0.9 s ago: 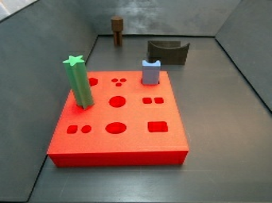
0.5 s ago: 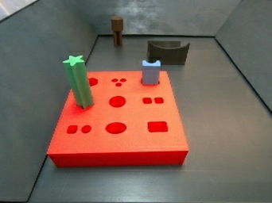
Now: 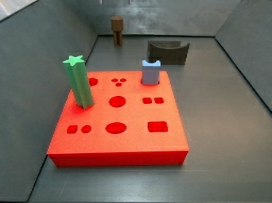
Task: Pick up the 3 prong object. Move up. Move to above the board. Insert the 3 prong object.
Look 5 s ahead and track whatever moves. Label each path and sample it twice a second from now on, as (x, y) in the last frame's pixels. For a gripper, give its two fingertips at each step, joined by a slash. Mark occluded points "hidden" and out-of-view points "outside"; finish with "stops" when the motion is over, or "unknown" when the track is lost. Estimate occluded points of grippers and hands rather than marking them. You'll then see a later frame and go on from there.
brown three-prong peg: (117, 30) (117, 30) (117, 29) (117, 28) (117, 26) (117, 16) (120, 6) hidden hidden hidden hidden
gripper: (129, 5)/(105, 5) (129, 19)/(106, 21) (124, 27)/(111, 28) (121, 26)/(111, 27) (123, 24)/(113, 25) (123, 14)/(112, 15) (125, 0)/(114, 2) outside outside outside outside

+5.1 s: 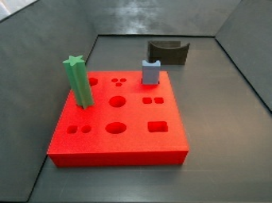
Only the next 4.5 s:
brown three-prong peg: hidden hidden hidden hidden (115, 38) (118, 46) (114, 50) (116, 59) (118, 62) (118, 75)
gripper: outside outside outside (124, 14)/(105, 12) (126, 33)/(108, 30) (129, 45)/(113, 41) (124, 50)/(108, 45) (125, 59)/(110, 54) (127, 62)/(113, 57) (126, 71)/(112, 66)

